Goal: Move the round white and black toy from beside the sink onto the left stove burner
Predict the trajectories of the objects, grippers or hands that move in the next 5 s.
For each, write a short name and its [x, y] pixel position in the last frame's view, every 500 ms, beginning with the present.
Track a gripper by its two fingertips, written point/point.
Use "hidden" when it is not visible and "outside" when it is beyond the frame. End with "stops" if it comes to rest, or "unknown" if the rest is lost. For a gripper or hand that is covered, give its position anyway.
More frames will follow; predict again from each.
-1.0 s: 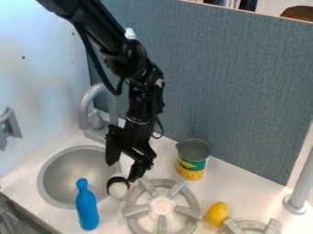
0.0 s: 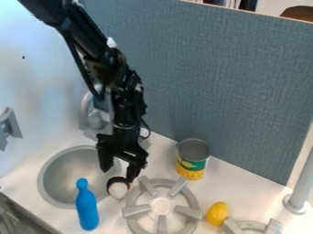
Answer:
round white and black sushi toy: [118, 186] [119, 186] [119, 187] [119, 187] [121, 189] [116, 188] [110, 186] [122, 179] [134, 190] [143, 194] [151, 199]
black robot gripper: [105, 171]/[129, 182] [101, 174]/[126, 183] [98, 176]/[123, 183] [96, 178]/[122, 184] [100, 181]/[126, 187] [107, 186]/[121, 187] [102, 184]/[115, 186] [115, 176]/[126, 180] [127, 183]/[136, 187] [134, 187]/[144, 191] [141, 191]/[152, 196]

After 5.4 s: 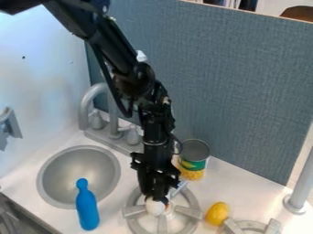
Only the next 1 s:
black robot gripper: [146, 194]/[158, 199] [138, 185]/[160, 195] [135, 179]/[160, 192]

